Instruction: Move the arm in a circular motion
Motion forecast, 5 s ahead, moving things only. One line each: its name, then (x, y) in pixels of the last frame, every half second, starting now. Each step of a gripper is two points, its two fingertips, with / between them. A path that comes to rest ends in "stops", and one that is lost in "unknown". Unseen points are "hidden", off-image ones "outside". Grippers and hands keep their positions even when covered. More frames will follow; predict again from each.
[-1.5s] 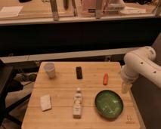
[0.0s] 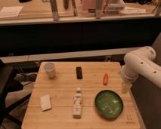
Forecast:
robot's right gripper: (125, 93)/(120, 75) (125, 93)/(120, 75) (117, 96)/(111, 77) (107, 96)/(101, 77) (101, 95)/(94, 77) (95, 93)/(87, 76) (89, 88)/(80, 72) (88, 84)/(80, 69) (87, 81)/(79, 66) (88, 79)/(81, 65) (92, 78)/(86, 64)

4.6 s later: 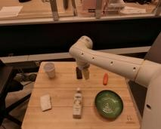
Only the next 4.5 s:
robot's right gripper: (88, 79)/(81, 65) (93, 78)/(86, 63) (98, 78)/(92, 63) (100, 78)/(94, 63) (106, 81)/(100, 65) (108, 83)/(102, 67) (106, 86)/(100, 69) (104, 86)/(96, 70) (102, 87)/(94, 71) (101, 87)/(92, 72)

